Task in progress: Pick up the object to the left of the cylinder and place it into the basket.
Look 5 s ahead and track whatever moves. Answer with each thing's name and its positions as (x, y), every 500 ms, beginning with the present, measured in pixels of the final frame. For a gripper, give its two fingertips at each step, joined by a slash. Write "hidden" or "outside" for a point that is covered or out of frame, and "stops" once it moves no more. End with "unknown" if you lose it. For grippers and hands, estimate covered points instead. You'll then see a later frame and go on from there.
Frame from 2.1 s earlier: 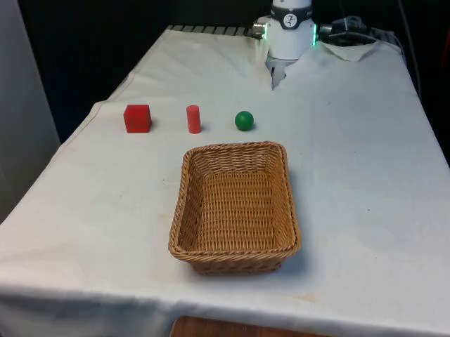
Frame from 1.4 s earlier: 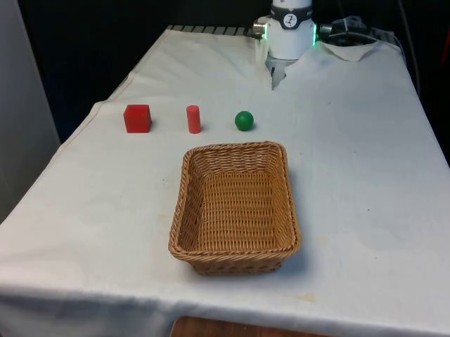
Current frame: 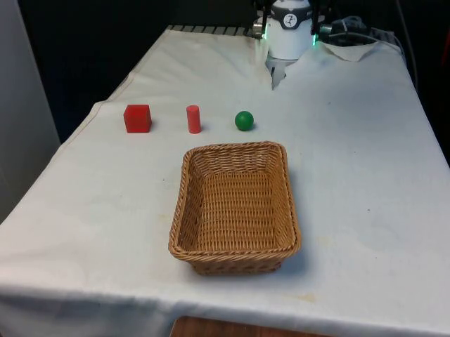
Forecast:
black robot gripper: (263, 34)/(313, 35) (256, 47)/(303, 51) (245, 60)/(290, 63) (232, 73)/(276, 77) (227, 88)/(269, 94) (221, 100)/(262, 106) (221, 107)/(261, 114) (223, 112)/(263, 119) (224, 116)/(263, 123) stops

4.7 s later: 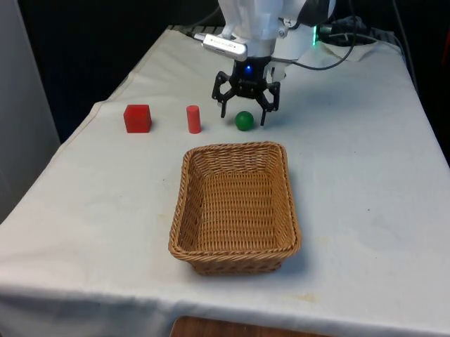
green ball: (244, 121) (244, 121) (243, 121) (242, 119) (243, 112) (243, 104) (238, 99) (231, 102) (228, 112) (229, 136) (229, 161)
black robot gripper: (222, 117)/(262, 126) (222, 118)/(261, 126) (227, 122)/(255, 128) (230, 123)/(252, 128) (231, 117)/(254, 121) (230, 110)/(255, 113) (225, 106)/(250, 110) (217, 108)/(244, 112) (213, 119)/(241, 123) (214, 143)/(242, 148) (214, 167)/(243, 173)

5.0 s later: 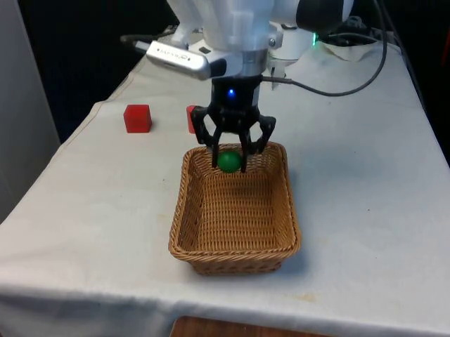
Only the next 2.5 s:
green ball: (229, 161) (229, 178) (229, 187) (219, 187) (214, 188) (208, 188)
black robot gripper: (214, 167)/(243, 173) (214, 185)/(243, 190) (209, 181)/(250, 189) (204, 177)/(256, 186) (206, 156)/(260, 164) (209, 135)/(264, 142)

